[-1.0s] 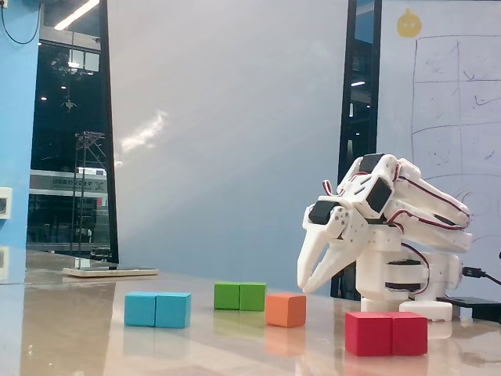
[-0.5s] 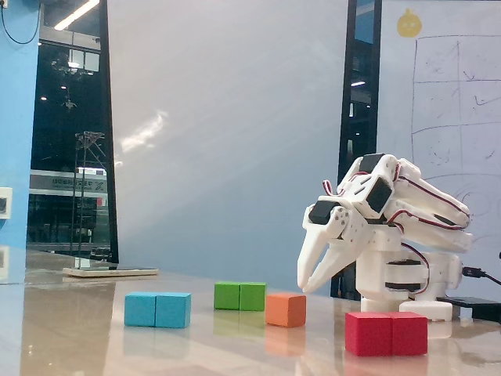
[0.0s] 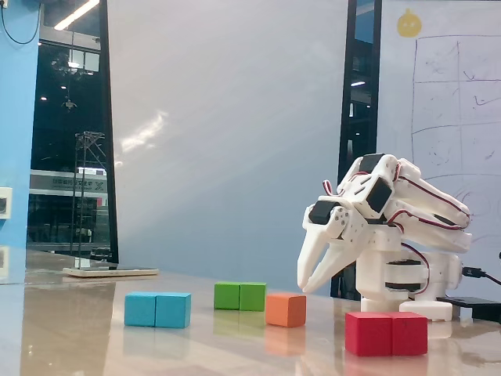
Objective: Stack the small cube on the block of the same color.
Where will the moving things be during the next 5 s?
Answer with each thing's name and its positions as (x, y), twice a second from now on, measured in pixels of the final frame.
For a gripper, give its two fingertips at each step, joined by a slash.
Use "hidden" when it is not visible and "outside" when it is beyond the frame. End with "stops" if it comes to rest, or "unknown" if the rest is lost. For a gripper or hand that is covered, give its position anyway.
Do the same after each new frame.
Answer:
gripper: (302, 281)/(302, 281) (298, 242)/(298, 242) (252, 162)/(252, 162) (270, 214)/(270, 214) (242, 214)/(242, 214) (276, 214)/(276, 214) (246, 214)/(246, 214) (279, 214)/(279, 214) (240, 213)/(240, 213) (285, 264)/(285, 264) (298, 270)/(298, 270)

